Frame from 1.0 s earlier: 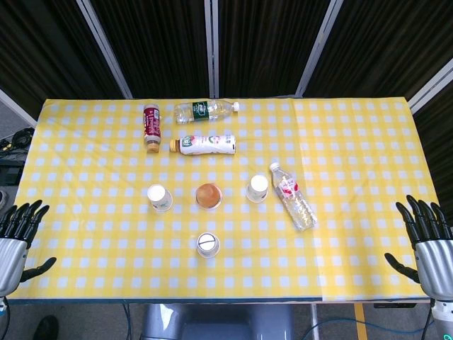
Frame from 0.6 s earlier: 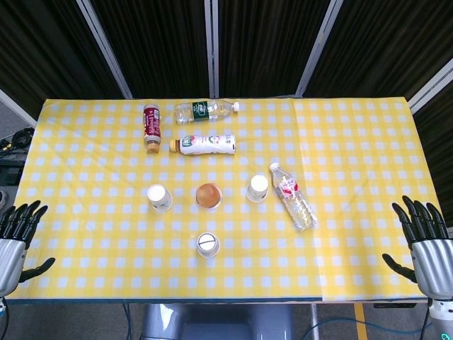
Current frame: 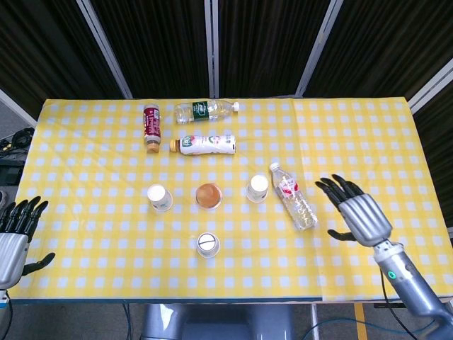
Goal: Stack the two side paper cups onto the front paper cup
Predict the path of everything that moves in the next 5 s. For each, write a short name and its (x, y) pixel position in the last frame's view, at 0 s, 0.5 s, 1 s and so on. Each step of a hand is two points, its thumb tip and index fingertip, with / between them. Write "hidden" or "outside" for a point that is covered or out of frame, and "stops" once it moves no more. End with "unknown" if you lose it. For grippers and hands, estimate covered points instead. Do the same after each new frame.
white paper cup: (258, 188) (258, 188) (258, 188) (258, 188) (246, 198) (226, 233) (209, 245) stops
left robot hand: (54, 254)/(47, 202) (52, 251)/(44, 198) (49, 249)/(40, 196) (51, 248)/(42, 195) (53, 249)/(45, 196) (54, 251)/(46, 198) (53, 250)/(45, 197) (52, 250)/(45, 197) (52, 250)/(45, 197) (58, 245)/(52, 193) (87, 228)/(92, 179)
right robot hand: (329, 232)/(316, 183) (270, 200)/(253, 166) (259, 198)/(244, 166) (258, 194)/(251, 176) (249, 204)/(237, 186) (233, 241)/(214, 225) (217, 254)/(196, 238) (212, 254)/(186, 232) (224, 252)/(186, 219) (272, 235)/(243, 198) (337, 231)/(324, 185)

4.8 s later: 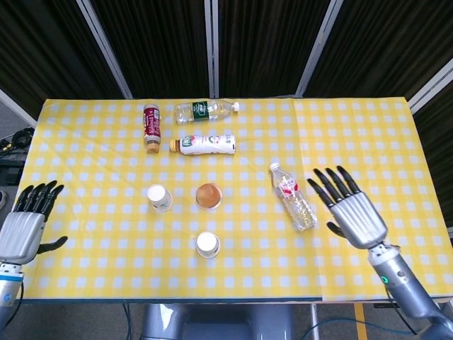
white paper cup: (160, 198) (160, 198) (160, 198) (161, 198) (164, 194) (171, 193) (185, 222) (199, 244) (206, 244) stops
left robot hand: (67, 238)/(63, 186) (118, 213)/(134, 167) (145, 207)/(160, 178) (155, 203)/(167, 179) (158, 201)/(168, 180) (164, 201)/(173, 182) (177, 228)/(189, 211) (190, 251)/(205, 234) (197, 250)/(213, 233) (196, 256)/(231, 220) (161, 229)/(180, 183)
right robot hand: (328, 224)/(309, 180) (350, 242)/(347, 193) (351, 242)/(349, 193) (354, 240)/(353, 191) (355, 239)/(356, 190) (356, 239)/(357, 190) (356, 239)/(357, 190) (357, 239)/(357, 190) (358, 239)/(360, 190) (358, 239)/(360, 190) (360, 239)/(363, 189)

